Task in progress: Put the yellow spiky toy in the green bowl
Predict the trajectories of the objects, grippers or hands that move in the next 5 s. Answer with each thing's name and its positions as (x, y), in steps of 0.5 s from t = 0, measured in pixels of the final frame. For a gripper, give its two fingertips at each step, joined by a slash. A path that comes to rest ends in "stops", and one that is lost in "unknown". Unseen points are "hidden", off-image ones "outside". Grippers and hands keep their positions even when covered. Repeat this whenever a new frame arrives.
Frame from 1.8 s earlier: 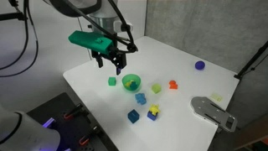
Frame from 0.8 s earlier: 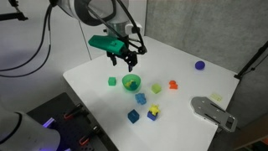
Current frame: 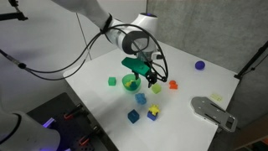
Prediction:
yellow spiky toy: (154, 109) (154, 109) (154, 109) (154, 109) (154, 107) (150, 100) (147, 91) (150, 89) stops
gripper: (149, 87)/(137, 80) (160, 103)/(149, 95) (162, 115)/(151, 107) (159, 114)/(149, 106) (159, 110)/(152, 106) (155, 98)/(152, 96) (144, 82)/(144, 82) (139, 75)/(136, 74) (145, 83)/(135, 80) (150, 90)/(139, 85) (154, 90)/(144, 84)

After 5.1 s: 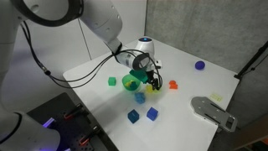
yellow spiky toy: (150, 89) (150, 89) (150, 89) (150, 90) (148, 86) (147, 82) (145, 77) (139, 79) (133, 81) (127, 82) (127, 82)
gripper: (154, 89)/(145, 83) (153, 89)/(145, 83) (153, 90)/(145, 84) (151, 91)/(146, 87) (151, 89)/(147, 86) (150, 82)/(147, 80) (146, 79)/(143, 77) (135, 76)/(131, 74) (134, 74)/(124, 71) (138, 69)/(127, 65) (136, 67)/(123, 62)

